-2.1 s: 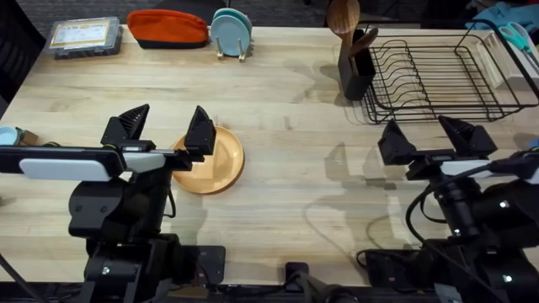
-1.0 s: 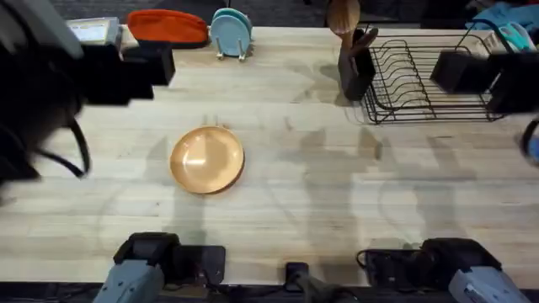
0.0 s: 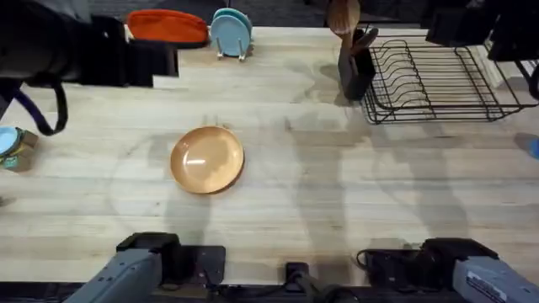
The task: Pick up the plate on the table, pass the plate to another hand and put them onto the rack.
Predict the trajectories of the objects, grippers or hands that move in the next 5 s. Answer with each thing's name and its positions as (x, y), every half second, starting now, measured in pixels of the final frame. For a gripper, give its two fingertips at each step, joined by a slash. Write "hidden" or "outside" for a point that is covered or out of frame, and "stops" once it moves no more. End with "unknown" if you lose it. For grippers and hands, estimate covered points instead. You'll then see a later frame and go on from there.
round wooden plate: (207, 160) (207, 160) (207, 160) (207, 160) (207, 160) (203, 157) (215, 122) (227, 93) (239, 68) (246, 53) (246, 53)
robot's left gripper: (89, 58)/(156, 62) (112, 90)/(170, 90) (137, 131)/(181, 124) (146, 141)/(186, 132) (157, 151)/(194, 142) (161, 149)/(195, 141) (187, 106)/(187, 106) (199, 52)/(200, 52) (208, 40)/(208, 39) stops
robot's right gripper: (440, 17)/(502, 15) (440, 16)/(502, 14) (440, 17)/(504, 12) (440, 18)/(504, 11) (432, 24)/(493, 16) (432, 23)/(494, 16) (432, 23)/(494, 16) (432, 23)/(494, 16) (419, 15)/(463, 31) (311, 42)/(352, 45) (295, 41)/(333, 51)

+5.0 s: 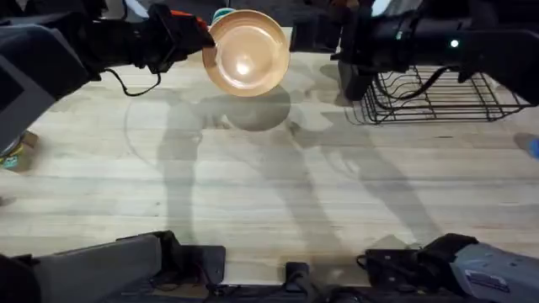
round wooden plate: (246, 53) (246, 54) (245, 54) (245, 55) (245, 60) (251, 77) (259, 99) (271, 80) (328, 77) (430, 33) (500, 9)
robot's left gripper: (208, 40)/(208, 40) (208, 40)/(208, 40) (208, 40)/(208, 40) (208, 40)/(208, 40) (198, 53)/(220, 25) stops
robot's right gripper: (295, 41)/(333, 51) (266, 39)/(302, 46) (263, 48)/(298, 57) (280, 56)/(281, 56) (281, 56)/(281, 56) (282, 60)/(282, 60) (290, 86)/(290, 86) (306, 61)/(306, 61) (363, 54)/(363, 54) (494, 12)/(494, 12) outside

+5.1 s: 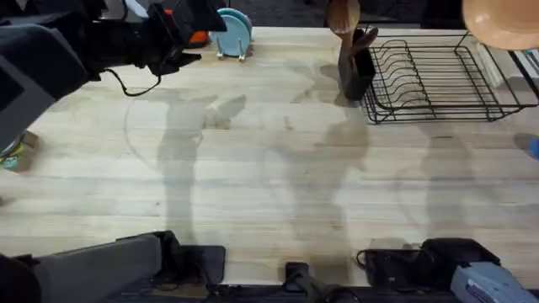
round wooden plate: (512, 5) (504, 2) (489, 3) (444, 15) (431, 25) (419, 36) (411, 42) stops
robot's left gripper: (198, 53)/(220, 25) (198, 53)/(219, 25) (197, 55)/(218, 24) (191, 56)/(212, 25) (189, 56)/(210, 26) (188, 56)/(210, 26) (188, 56)/(210, 26) (188, 56)/(210, 26) (188, 56)/(210, 26) (184, 56)/(206, 26) (183, 53)/(210, 30)
robot's right gripper: outside outside outside outside outside outside (439, 21)/(439, 21) (420, 42)/(450, 10) (417, 43)/(451, 10) (437, 27)/(479, 2) (439, 29)/(486, 9)

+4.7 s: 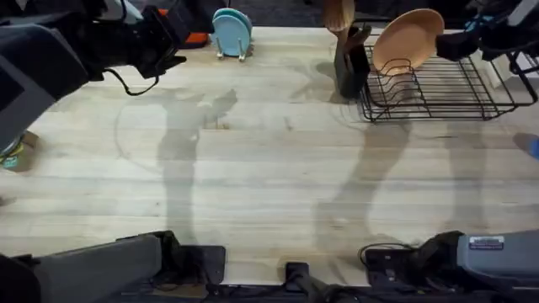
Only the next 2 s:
robot's left gripper: (183, 55)/(207, 27) (188, 42)/(220, 24) (175, 16)/(219, 3) (165, 28)/(220, 26) (165, 30)/(220, 29)
robot's right gripper: (439, 29)/(482, 7) (434, 26)/(480, 10) (400, 8)/outside (347, 39)/(383, 32) (383, 48)/(431, 39)

